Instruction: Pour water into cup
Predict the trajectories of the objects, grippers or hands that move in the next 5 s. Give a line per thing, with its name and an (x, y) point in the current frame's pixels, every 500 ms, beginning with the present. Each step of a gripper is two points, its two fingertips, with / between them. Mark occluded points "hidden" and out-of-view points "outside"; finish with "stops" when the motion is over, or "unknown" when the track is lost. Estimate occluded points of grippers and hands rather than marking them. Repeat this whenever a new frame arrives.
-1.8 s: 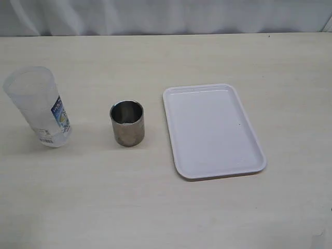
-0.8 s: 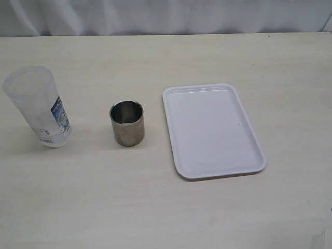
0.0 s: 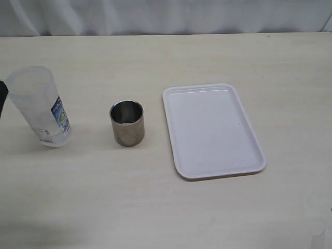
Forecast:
clear plastic container: (40, 107) (40, 107) (40, 107) (40, 107) (40, 107) (40, 107) (40, 107) (42, 107) (47, 89) (47, 86) (47, 83)
robot's left gripper: outside/(0, 84) outside/(31, 98) outside/(46, 108) (16, 99)/(61, 111) (26, 99)/(68, 109) (27, 97)/(69, 108) (29, 95)/(71, 106) (37, 97)/(67, 106) (41, 79)/(71, 88) (41, 71)/(72, 80) (41, 71)/(72, 80)
robot's right gripper: outside outside outside outside outside outside outside outside outside outside (240, 74)/(286, 35)

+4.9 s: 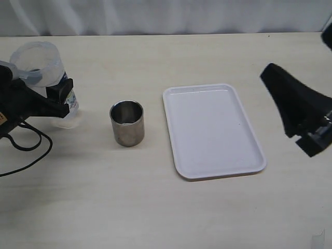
robot's right gripper: (269, 67)/(327, 29) (169, 114)/(190, 79) (128, 122)/(147, 87) (124, 126)/(141, 93) (123, 128)/(140, 97) (123, 132)/(139, 101) (109, 140)/(124, 106) (104, 139)/(119, 104) (103, 137)/(121, 105) (107, 136)/(124, 105) (109, 142)/(126, 111)

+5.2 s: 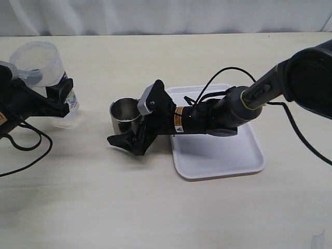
clear plastic container: (47, 83) (47, 83) (47, 83) (55, 84) (63, 82) (75, 75) (86, 67) (93, 67) (99, 71) (102, 73) (103, 75)
robot's left gripper: (42, 71)/(72, 80) (42, 71)/(72, 80) (42, 71)/(72, 80) (44, 72)/(74, 81) (62, 67)/(89, 82) (80, 53)/(103, 74) (90, 51)/(111, 76) (94, 53)/(113, 81) (100, 56)/(115, 86) (104, 56)/(116, 87) (107, 55)/(114, 87)

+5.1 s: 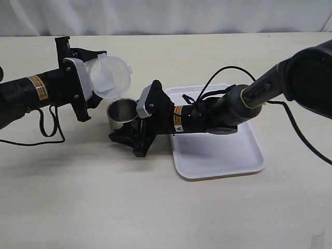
clear plastic container: (103, 75) (103, 74) (103, 72) (104, 72) (104, 72) (104, 71) (103, 69) (103, 66) (102, 61) (101, 54) (100, 50)
robot's left gripper: (107, 53)/(115, 86) (108, 49)/(115, 81) (108, 49)/(114, 81) (108, 48)/(113, 80) (109, 48)/(112, 79) (110, 49)/(111, 79) (109, 47)/(110, 77) (109, 45)/(109, 74) (110, 40)/(109, 69) (109, 34)/(108, 62) (110, 31)/(108, 58)

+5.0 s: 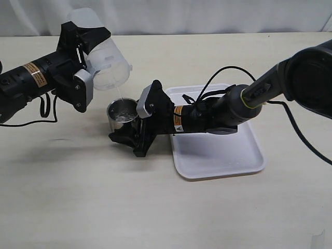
clear plastic container: (100, 50) (100, 47) (100, 47) (100, 46) (101, 47) (102, 48) (102, 46) (99, 45) (84, 35) (61, 19) (33, 34)
robot's left gripper: (110, 31)/(108, 58) (109, 29)/(108, 55) (109, 28)/(109, 55) (109, 28)/(109, 54) (111, 29)/(110, 55) (112, 30)/(111, 56) (112, 28)/(112, 54) (112, 30)/(111, 56) (93, 13)/(106, 46) (49, 1)/(81, 21) (19, 23)/(49, 25)

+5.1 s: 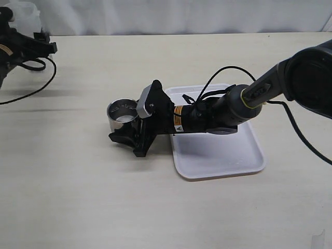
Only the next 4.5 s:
clear plastic container: (30, 36) (33, 35) (36, 39) (39, 43) stops
robot's left gripper: (19, 32)/(49, 33) (25, 28)/(53, 30) (28, 36)/(56, 38) (28, 36)/(56, 38) (30, 34)/(61, 38) (28, 35)/(63, 39) (24, 36)/(65, 41) (15, 26)/(58, 31) outside/(45, 3) outside

